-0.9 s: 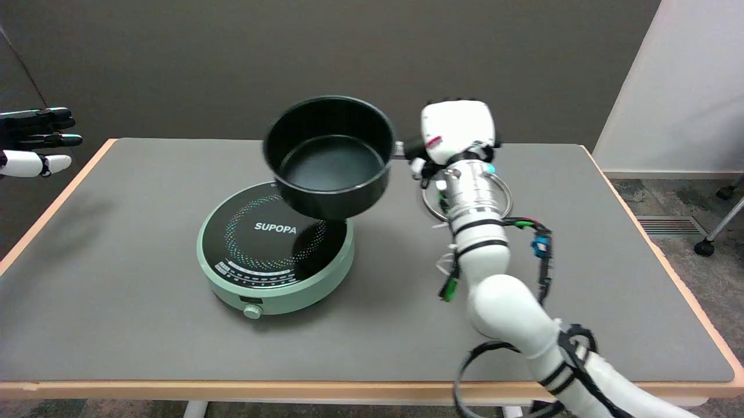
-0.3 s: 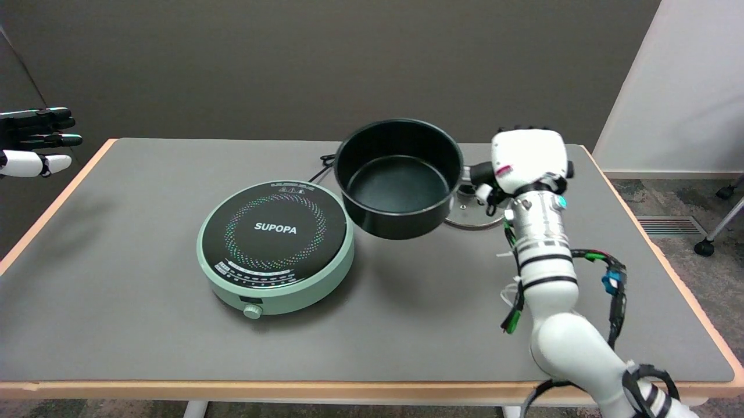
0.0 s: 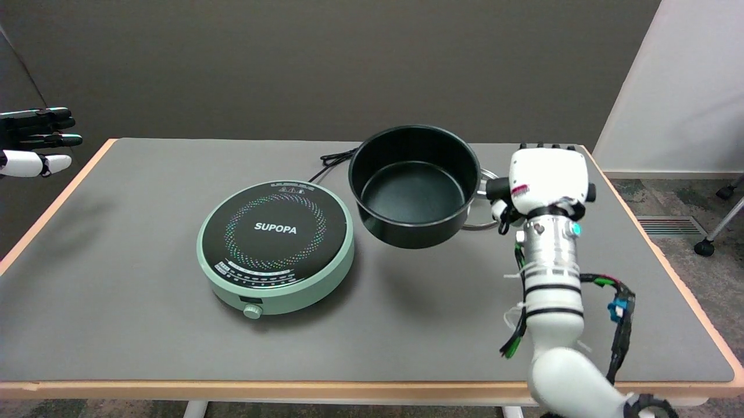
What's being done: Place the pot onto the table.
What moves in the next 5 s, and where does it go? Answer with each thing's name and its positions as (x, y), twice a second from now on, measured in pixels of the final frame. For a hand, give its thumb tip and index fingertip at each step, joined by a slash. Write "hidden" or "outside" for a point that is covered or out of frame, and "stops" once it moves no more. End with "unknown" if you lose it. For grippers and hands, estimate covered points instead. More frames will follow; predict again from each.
black pot with handle: (424, 187) (433, 204) (444, 216) (456, 226) (463, 238) (470, 249) (475, 254) stops
right robot hand: (500, 204)/(518, 193) (507, 233)/(528, 222) (513, 251)/(535, 241) (519, 264)/(541, 255) (523, 276)/(545, 267) (528, 287)/(551, 278) (531, 293)/(554, 284) (532, 298)/(555, 288) (532, 300)/(556, 291) (532, 302)/(556, 292) (522, 304)/(559, 281)

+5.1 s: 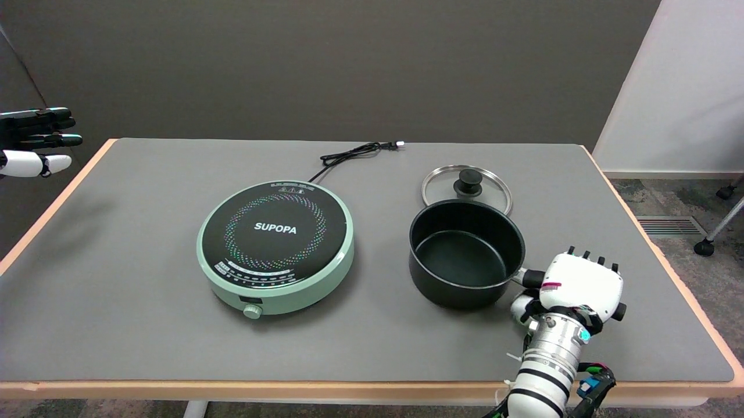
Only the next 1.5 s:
right robot hand: (520, 304)/(559, 279) (514, 322)/(572, 246) (506, 305)/(580, 189) (490, 265)/(570, 125)

